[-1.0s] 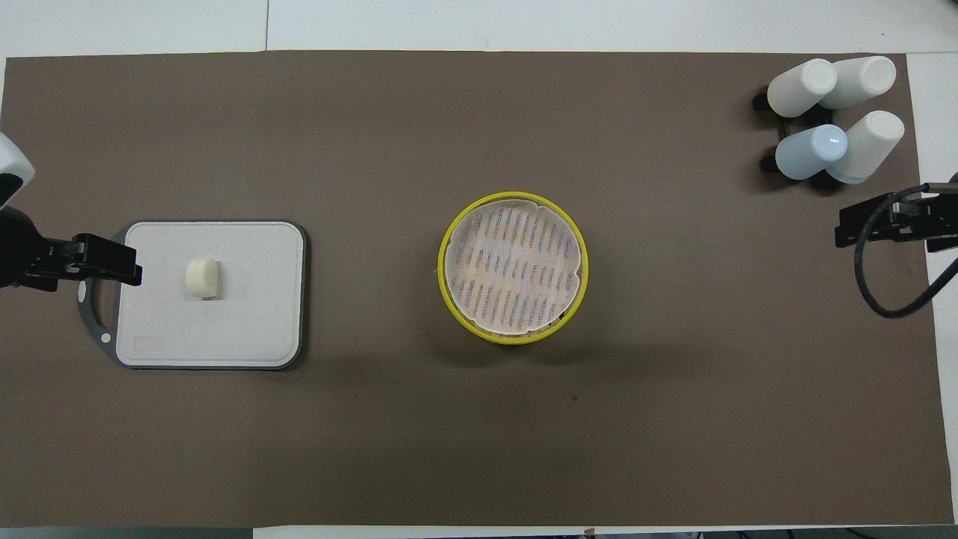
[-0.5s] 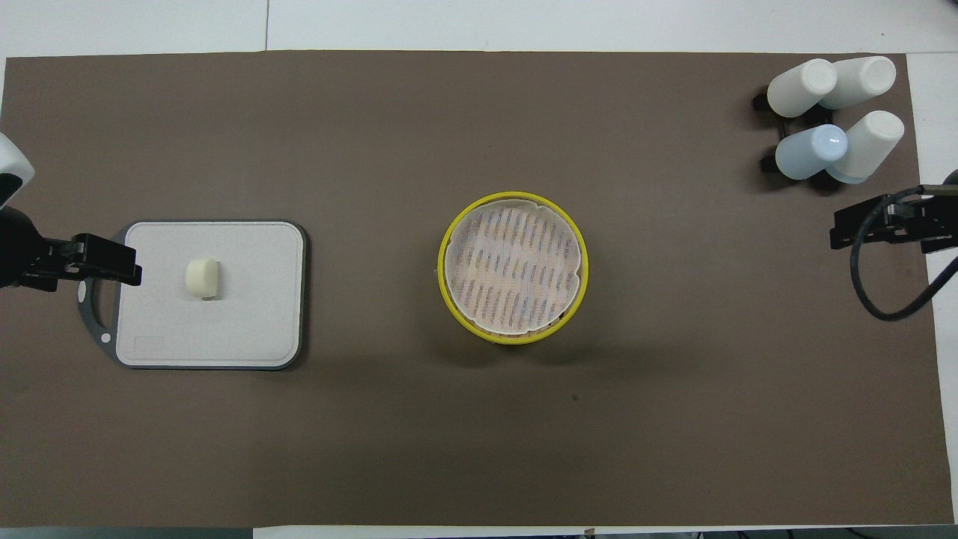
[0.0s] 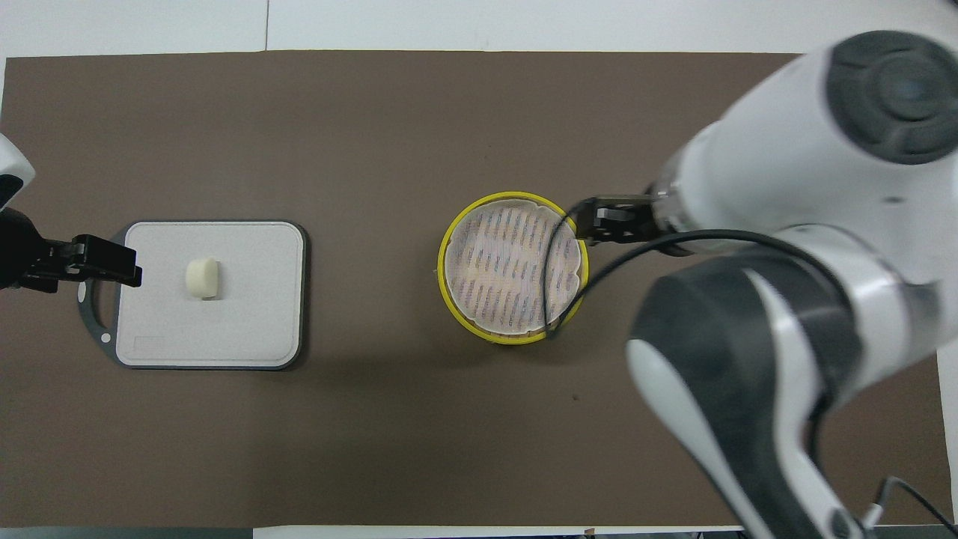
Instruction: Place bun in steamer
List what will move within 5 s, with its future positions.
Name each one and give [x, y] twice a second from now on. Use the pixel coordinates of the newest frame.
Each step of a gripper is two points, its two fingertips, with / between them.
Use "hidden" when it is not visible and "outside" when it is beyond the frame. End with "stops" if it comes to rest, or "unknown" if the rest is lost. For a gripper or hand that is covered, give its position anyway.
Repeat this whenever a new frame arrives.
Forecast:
small white bun: [202, 279] [202, 279] [202, 279] [202, 279] [202, 278] [227, 256] [277, 220] hidden hidden [494, 265] [494, 265]
yellow-rimmed steamer lid: [513, 266] [513, 266] [513, 266] [514, 266] [581, 248] [779, 217] [889, 231] [886, 238] [879, 233] [828, 226] [651, 227]
robot's left gripper: [133, 276]/[53, 283] [172, 301]/[109, 308] [217, 292]/[163, 295] [221, 284]/[175, 286] [217, 280]/[185, 281] [210, 271]/[193, 272] [348, 208]/[331, 217] [500, 258]/[484, 265] [511, 255]/[479, 269] [457, 232]/[404, 261] [220, 240]/[150, 260]
robot's right gripper: [656, 243]/[580, 237] [485, 234]/[425, 228] [475, 255]/[419, 252] [453, 262]/[437, 261] [488, 233]/[483, 233] [716, 230]/[710, 231] [833, 258]/[827, 260] [820, 267]/[814, 269] [815, 265]/[809, 267] [769, 241]/[763, 243] [587, 231]/[581, 232]

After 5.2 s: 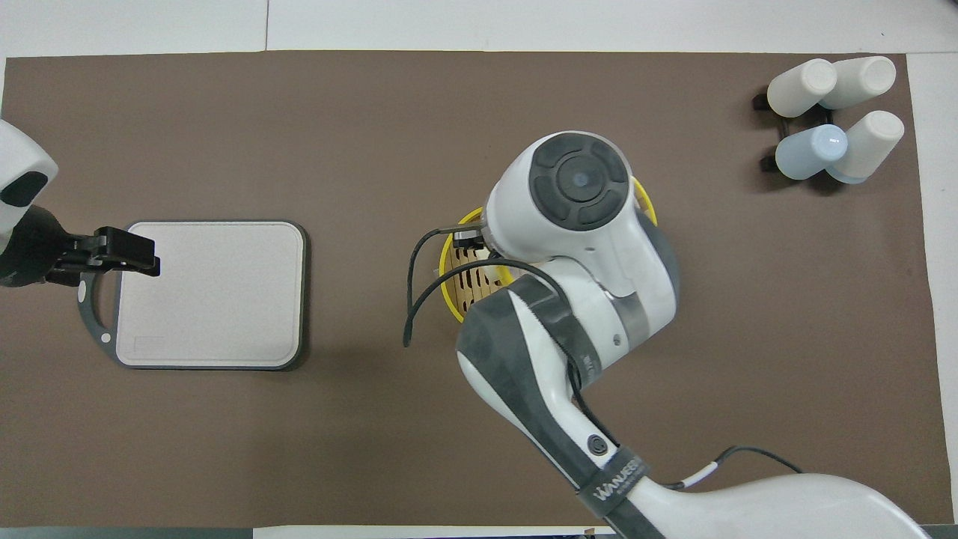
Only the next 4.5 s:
yellow-rimmed steamer lid: [569, 228] [521, 259] [515, 261] stops
robot's left gripper: [154, 264]/[78, 275] [130, 298]/[50, 305] [120, 276]/[38, 283] [110, 266]/[26, 272] [122, 263]/[41, 268] stops
robot's right gripper: [502, 240]/[496, 240] [454, 260]/[449, 260] [438, 262]/[433, 262] [442, 266]/[437, 266] [453, 274]/[436, 273] [500, 242]/[439, 235] [727, 205]/[654, 204] [888, 265]/[802, 269] [906, 261]/[820, 262] [903, 253]/[818, 254]

